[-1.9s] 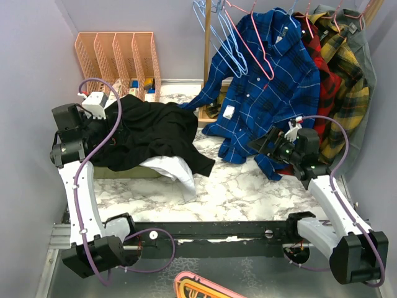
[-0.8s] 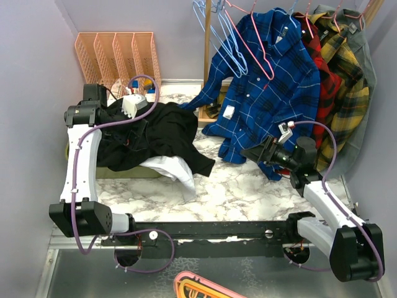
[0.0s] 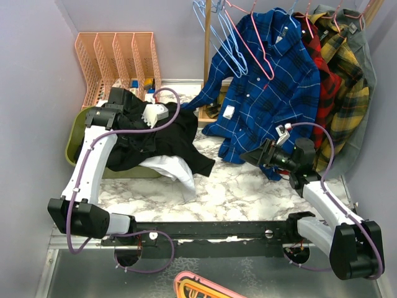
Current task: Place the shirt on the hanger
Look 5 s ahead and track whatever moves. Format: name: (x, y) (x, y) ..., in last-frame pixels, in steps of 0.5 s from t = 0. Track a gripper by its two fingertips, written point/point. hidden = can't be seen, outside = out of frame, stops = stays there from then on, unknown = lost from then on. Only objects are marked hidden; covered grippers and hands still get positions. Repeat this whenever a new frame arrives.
black shirt: (151, 135) (155, 130) (154, 130) (152, 127) (174, 100) (191, 117) (195, 139) (196, 146) stops
robot's left gripper: (154, 147)/(156, 149) (153, 123)/(153, 124) (155, 128)/(155, 129) (132, 106)/(147, 119) (132, 98)/(148, 115) (140, 114)/(153, 130) (132, 123)/(146, 140) (141, 135)/(151, 152) (142, 123)/(152, 138) (151, 132)/(154, 137) (155, 134)/(156, 135)
robot's right gripper: (241, 156)/(249, 157) (197, 136)/(205, 119) (152, 140)/(160, 122) (162, 111)/(163, 110) (191, 39)/(192, 38) (215, 82)/(216, 81) (232, 116)/(255, 106) (232, 120)/(255, 110) (203, 154)/(218, 143) (184, 168)/(196, 155) (182, 156)/(195, 147)

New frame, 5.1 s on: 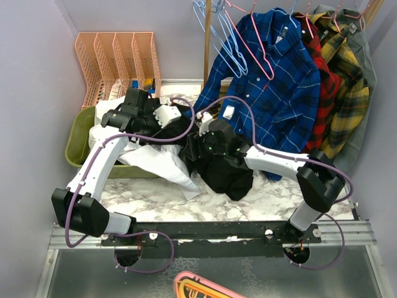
black shirt: (198, 147) (200, 147) (203, 146) (203, 147) (204, 145) (208, 143) (205, 127) (198, 138) (197, 153) (203, 155) (204, 157)
robot's left gripper: (156, 135)/(156, 135) (158, 136)/(158, 137) (160, 118)/(162, 124) (151, 131)/(153, 143) (146, 138)/(146, 139) (151, 105)/(151, 105) (139, 68)/(139, 69) (143, 62)/(143, 62) (187, 101)/(187, 101) (195, 105)/(195, 106) (187, 87)/(198, 99)
robot's right gripper: (182, 152)/(192, 146) (188, 149)/(189, 148) (193, 122)/(193, 121) (207, 133)/(208, 132) (209, 134)/(210, 134) (211, 125)/(212, 124) (224, 87)/(225, 86) (214, 98)/(215, 97) (228, 150)/(228, 150) (233, 135)/(242, 139) (239, 128)/(253, 125)

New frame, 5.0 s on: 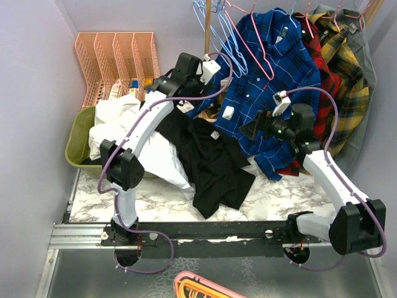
robot's left gripper: (186, 87)/(198, 99) (169, 105)/(182, 118) (168, 115)/(181, 128) (183, 109)/(195, 122) (191, 116)/(200, 128) (193, 118)/(200, 127) (197, 132)/(197, 132) (201, 129)/(201, 129) (210, 128)/(210, 129) stops
robot's right gripper: (239, 129)/(253, 126) (222, 132)/(235, 127) (213, 127)/(224, 122) (216, 130)/(218, 130) (222, 129)/(223, 129) (223, 131)/(224, 131) (225, 130)/(226, 130) (233, 144)/(251, 141) (255, 52)/(279, 51) (254, 36)/(273, 36) (246, 49)/(263, 48)

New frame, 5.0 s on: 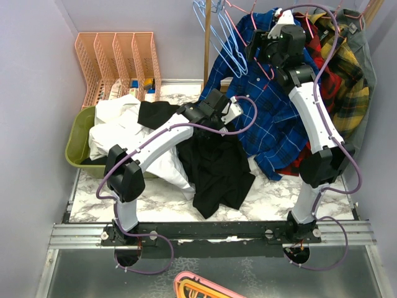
pink wire hanger: (251, 37) (244, 34) (255, 21) (269, 39) (283, 77) (275, 125) (263, 138) (252, 132) (242, 125) (235, 122) (230, 119)
robot's left gripper: (207, 129)/(207, 130) (207, 129)/(207, 130) (206, 130)/(206, 131) (206, 130)/(206, 130) (211, 112)/(211, 112) (213, 104)/(213, 104) (210, 102)/(211, 102) (218, 112)/(218, 113) (221, 116)/(221, 117) (221, 117)/(221, 117) (221, 125)/(223, 132)
robot's right gripper: (246, 49)/(263, 48) (248, 68)/(257, 67) (257, 63)/(258, 63) (262, 78)/(263, 78) (273, 130)/(275, 130) (276, 186)/(277, 186) (271, 198)/(272, 198) (259, 183)/(260, 183) (248, 169)/(248, 169) (240, 165)/(240, 165) (234, 160)/(235, 160)

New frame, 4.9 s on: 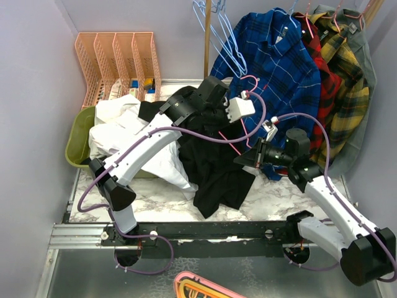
pink wire hanger: (231, 119) (228, 120) (227, 128) (225, 130) (225, 130) (223, 131) (221, 133) (219, 131) (219, 129) (217, 121) (223, 110)
white shirt: (140, 143) (140, 143) (140, 143) (140, 143) (140, 143) (140, 143) (140, 143) (140, 143) (140, 143) (137, 146) (135, 150)
green plastic bin: (120, 142) (120, 142) (120, 142) (120, 142) (120, 142) (120, 142) (120, 142) (120, 142) (120, 142) (116, 145) (113, 146)
robot's left gripper: (221, 123)/(223, 127) (223, 93)/(232, 119) (211, 95)/(213, 114) (217, 91)/(216, 105) (211, 105)/(209, 118) (210, 106)/(208, 122) (212, 122)/(210, 127) (217, 124)/(216, 129) (218, 124)/(218, 125) (215, 119)/(215, 120) (215, 102)/(216, 103)
robot's right gripper: (235, 159)/(235, 159) (233, 163)/(234, 163) (232, 167)/(233, 167) (232, 170)/(232, 169) (231, 171)/(232, 171) (230, 172)/(231, 171) (229, 173)/(230, 173) (227, 171)/(228, 171) (227, 170)/(227, 169) (228, 164)/(232, 162) (241, 154)/(255, 148)

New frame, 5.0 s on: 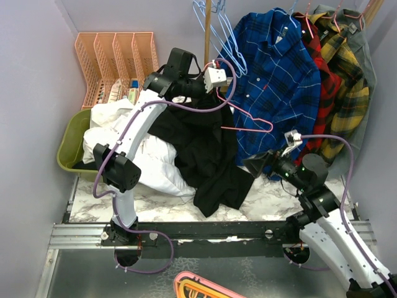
black shirt: (202, 149) (202, 150) (202, 150) (203, 150) (205, 150) (207, 150) (208, 148) (208, 144) (212, 136) (209, 147) (208, 153)
pink wire hanger: (223, 110) (229, 116) (229, 116) (230, 116) (224, 113) (216, 117) (218, 111) (215, 101) (212, 88) (214, 113) (210, 127)
robot's left gripper: (215, 101)/(216, 102) (220, 106)/(220, 107) (219, 108)/(219, 109) (223, 108)/(223, 109) (216, 104)/(216, 105) (204, 102)/(204, 103) (197, 96)/(197, 97) (206, 94)/(206, 95) (204, 77)/(205, 79) (208, 102)/(208, 103) (204, 115)/(204, 116)
robot's right gripper: (242, 159)/(257, 154) (237, 160)/(250, 157) (232, 149)/(243, 144) (230, 149)/(236, 146) (244, 142)/(244, 141) (251, 144)/(252, 144) (254, 135)/(255, 135) (226, 125)/(227, 125) (225, 125)/(241, 117) (243, 138)/(263, 113) (230, 149)/(237, 121)

